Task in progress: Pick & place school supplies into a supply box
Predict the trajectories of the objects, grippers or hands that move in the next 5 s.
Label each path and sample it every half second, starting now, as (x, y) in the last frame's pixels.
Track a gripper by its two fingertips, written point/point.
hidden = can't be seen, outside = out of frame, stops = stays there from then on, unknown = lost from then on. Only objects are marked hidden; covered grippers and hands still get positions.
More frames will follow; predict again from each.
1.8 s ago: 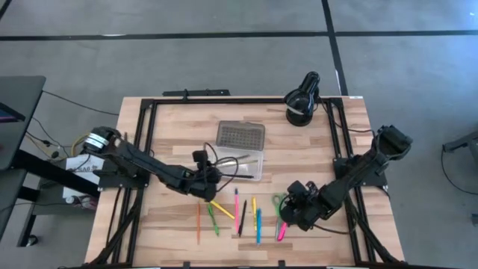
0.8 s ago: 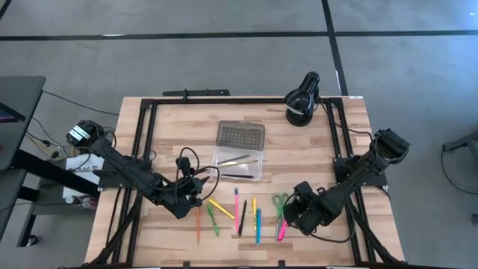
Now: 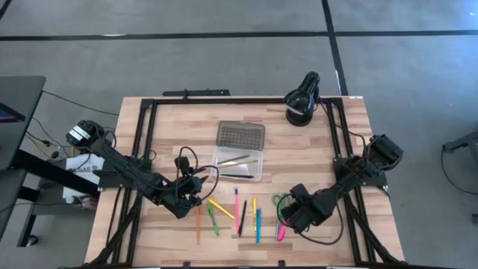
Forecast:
black pen: hidden hidden hidden hidden hidden hidden (245, 159) (242, 165) (239, 170) stops
robot's left gripper: (206, 169)/(208, 175) (205, 169)/(207, 175) (205, 169)/(207, 175) (205, 169)/(207, 175) (204, 168)/(207, 175) (204, 170)/(206, 176) (198, 168)/(200, 174) (197, 169)/(199, 175) (197, 178)/(199, 184) (197, 195)/(200, 201) (195, 203)/(199, 207)
robot's right gripper: (300, 212)/(305, 209) (305, 215)/(308, 213) (306, 214)/(306, 214) (305, 212)/(305, 211) (304, 193)/(305, 193) (258, 166)/(258, 166) (243, 158)/(243, 158) (241, 158)/(242, 156) (243, 165)/(245, 159) (257, 163)/(259, 158) (271, 166)/(273, 161)

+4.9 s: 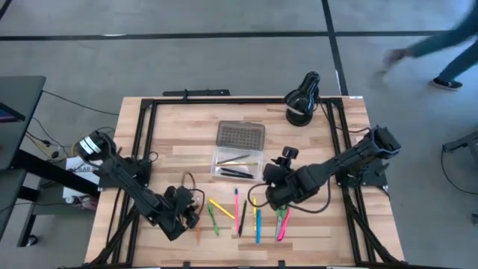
robot's left gripper: (194, 202)/(198, 206) (195, 204)/(199, 208) (197, 203)/(201, 207) (197, 204)/(201, 208) (197, 204)/(201, 208) (196, 203)/(200, 207) (193, 198)/(197, 202) (190, 202)/(194, 206) (184, 206)/(189, 211) (182, 207)/(184, 209) (183, 207)/(184, 209)

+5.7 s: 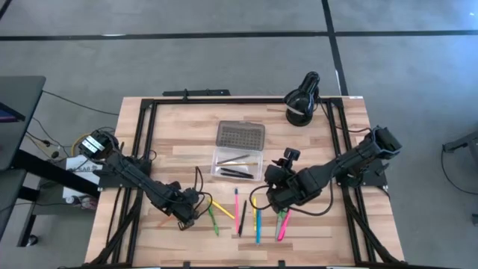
robot's left gripper: (181, 207)/(183, 212) (181, 207)/(182, 210) (182, 204)/(183, 206) (184, 201)/(184, 203) (186, 199)/(187, 201) (185, 198)/(187, 202) (186, 198)/(187, 203) (187, 199)/(187, 200) (188, 198)/(188, 199) (196, 200)/(196, 200) (194, 197)/(195, 203)

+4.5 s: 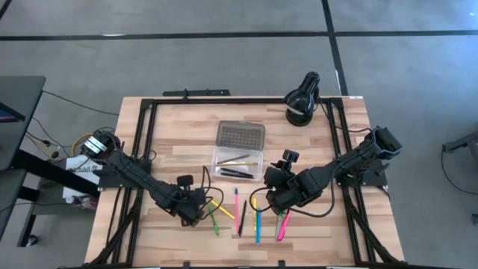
robot's left gripper: (196, 200)/(196, 200) (194, 197)/(195, 203) (190, 195)/(191, 203) (190, 199)/(191, 201) (190, 201)/(190, 201) (190, 202)/(190, 202) (202, 191)/(202, 192) (225, 166)/(225, 167) (238, 153)/(238, 154) (238, 156)/(239, 158) (241, 158)/(241, 165)

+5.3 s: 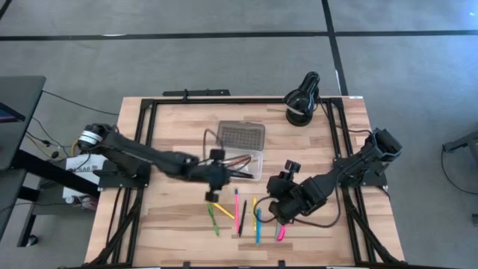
pink highlighter: (284, 225) (284, 225) (284, 225) (284, 225) hidden hidden (294, 232) (295, 235) (298, 236) (301, 234) (302, 233)
robot's left gripper: (231, 173)/(230, 180) (210, 190)/(209, 198) (207, 191)/(206, 198) stops
robot's right gripper: (271, 184)/(273, 178) (278, 192)/(281, 187) (281, 209)/(286, 205) (285, 224)/(289, 221) (286, 222)/(290, 219) (290, 226)/(294, 223) (296, 231)/(300, 228) (299, 235)/(304, 232) (302, 233)/(305, 231) (304, 227)/(306, 225) (306, 232)/(311, 228)

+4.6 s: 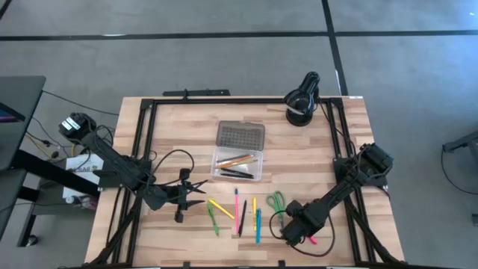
pink highlighter: (302, 233) (302, 233) (302, 233) (302, 233) (302, 233) (302, 233) hidden hidden hidden hidden (246, 164)
robot's right gripper: (305, 228)/(307, 226) (306, 232)/(311, 228) (304, 230)/(309, 226) (306, 232)/(310, 228) (306, 231)/(309, 228) (306, 229)/(307, 227) (307, 225)/(308, 224) (308, 211)/(309, 211) (269, 178)/(270, 177) (245, 157)/(245, 156) (242, 157)/(243, 155)

